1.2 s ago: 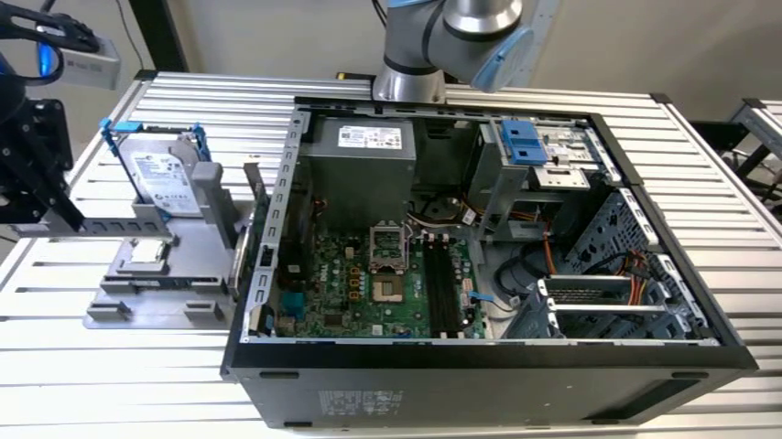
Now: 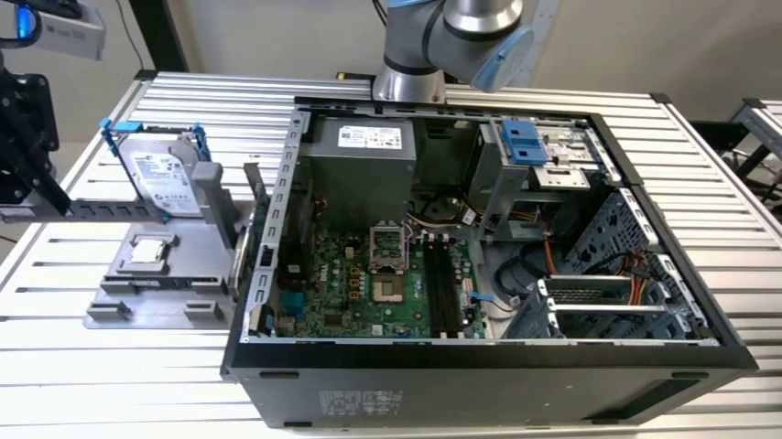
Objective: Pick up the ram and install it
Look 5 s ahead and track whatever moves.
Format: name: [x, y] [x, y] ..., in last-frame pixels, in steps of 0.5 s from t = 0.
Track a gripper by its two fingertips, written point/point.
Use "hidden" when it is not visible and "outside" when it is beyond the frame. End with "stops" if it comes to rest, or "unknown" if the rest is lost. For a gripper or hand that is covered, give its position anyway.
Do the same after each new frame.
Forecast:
RAM stick: [77, 212] [76, 210] [74, 207] [73, 204] [74, 202] [81, 202] [89, 202] [95, 202] [101, 202] [107, 202] [112, 202]
gripper: [59, 211]/[59, 211] [54, 205]/[54, 205] [51, 201]/[51, 201] [51, 201]/[51, 201] [55, 201]/[55, 201] [63, 201]/[63, 201] [71, 201]/[71, 201] [79, 201]/[79, 201] [85, 201]/[85, 201] [89, 201]/[89, 201] [94, 201]/[94, 201]

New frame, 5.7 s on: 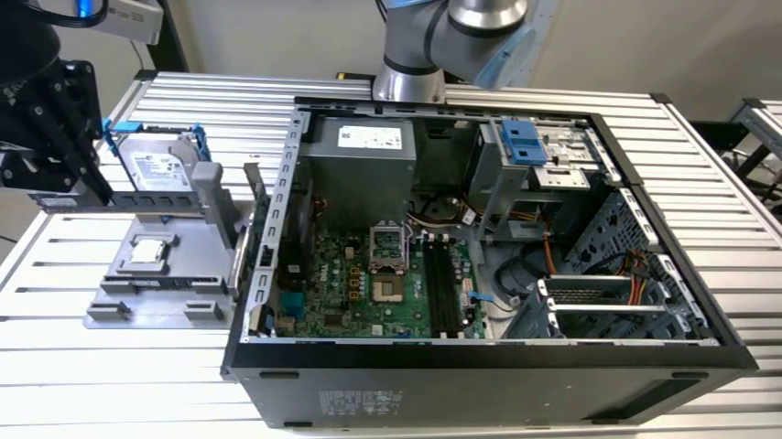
RAM stick: [120, 202] [126, 202] [133, 202] [140, 202] [146, 202] [155, 202] [163, 202] [171, 202] [180, 202] [191, 202] [202, 202]
gripper: [100, 201]/[100, 201] [106, 201]/[106, 201] [112, 201]/[112, 201] [120, 201]/[120, 201] [128, 201]/[128, 201] [136, 201]/[136, 201] [144, 201]/[144, 201] [153, 201]/[153, 201] [163, 201]/[163, 201] [173, 201]/[173, 201] [185, 201]/[185, 201]

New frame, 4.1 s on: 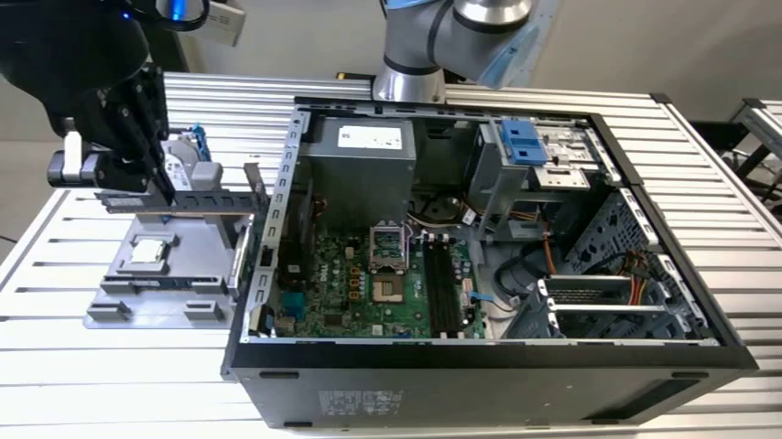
RAM stick: [182, 202] [193, 202] [204, 202] [215, 202] [225, 202] [236, 202] [246, 202] [257, 202] [267, 202] [278, 202] [290, 202]
gripper: [165, 201]/[165, 201] [175, 201]/[175, 201] [187, 201]/[187, 201] [199, 201]/[199, 201] [211, 201]/[211, 201] [221, 201]/[221, 201] [231, 201]/[231, 201] [242, 201]/[242, 201] [252, 201]/[252, 201] [262, 201]/[262, 201] [273, 201]/[273, 201]

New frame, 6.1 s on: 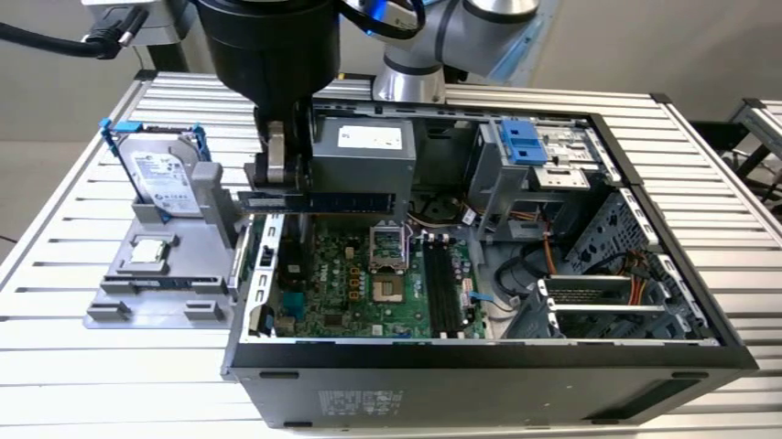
RAM stick: [316, 202] [327, 202] [338, 202] [350, 202] [362, 202] [372, 202] [382, 202] [391, 202] [404, 203] [419, 203] [434, 204]
gripper: [300, 201]/[300, 201] [312, 201]/[312, 201] [325, 202]/[325, 202] [336, 202]/[336, 202] [347, 202]/[347, 202] [357, 202]/[357, 202] [368, 202]/[368, 202] [377, 202]/[377, 202] [391, 202]/[391, 202] [405, 202]/[405, 202] [418, 202]/[418, 202]

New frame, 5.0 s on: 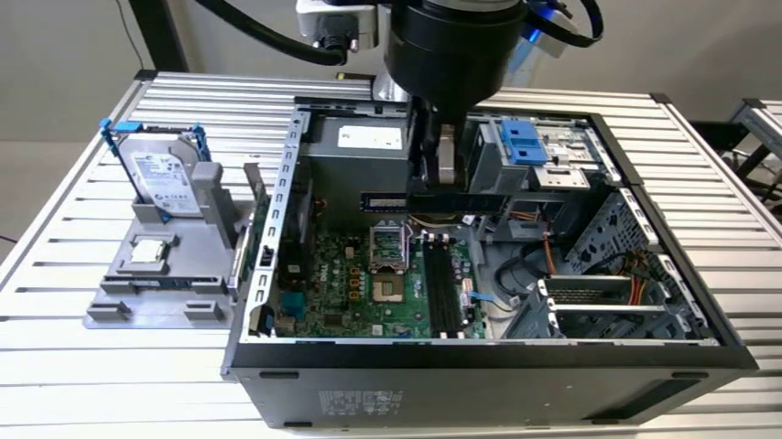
RAM stick: [434, 204] [442, 204] [450, 204] [455, 204] [457, 204] [458, 204] [458, 202] [456, 196] [455, 190] [456, 186] [459, 183]
gripper: [418, 202]/[418, 202] [426, 202]/[426, 202] [434, 202]/[434, 202] [439, 202]/[439, 202] [441, 202]/[441, 202] [443, 202]/[443, 202] [443, 202]/[443, 202] [442, 199]/[442, 199] [441, 190]/[441, 190] [441, 185]/[441, 185] [444, 182]/[444, 182]

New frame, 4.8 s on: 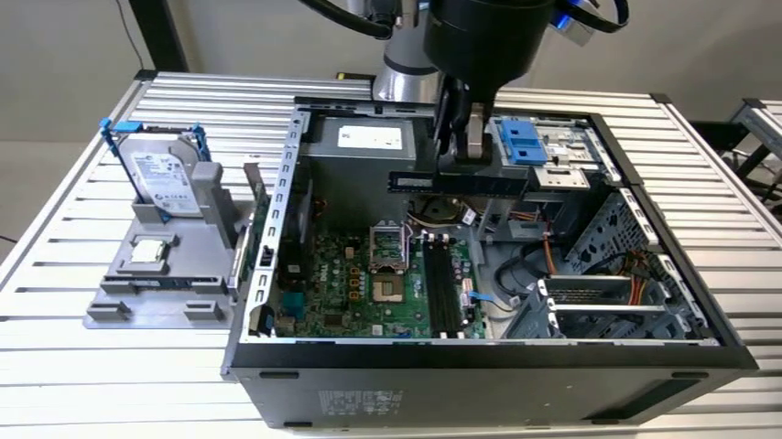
RAM stick: [457, 184] [464, 180] [468, 173] [468, 163] [468, 157] [467, 154] stops
gripper: [443, 183]/[443, 183] [448, 179]/[448, 179] [453, 174]/[453, 174] [453, 164]/[453, 164] [452, 153]/[452, 153] stops

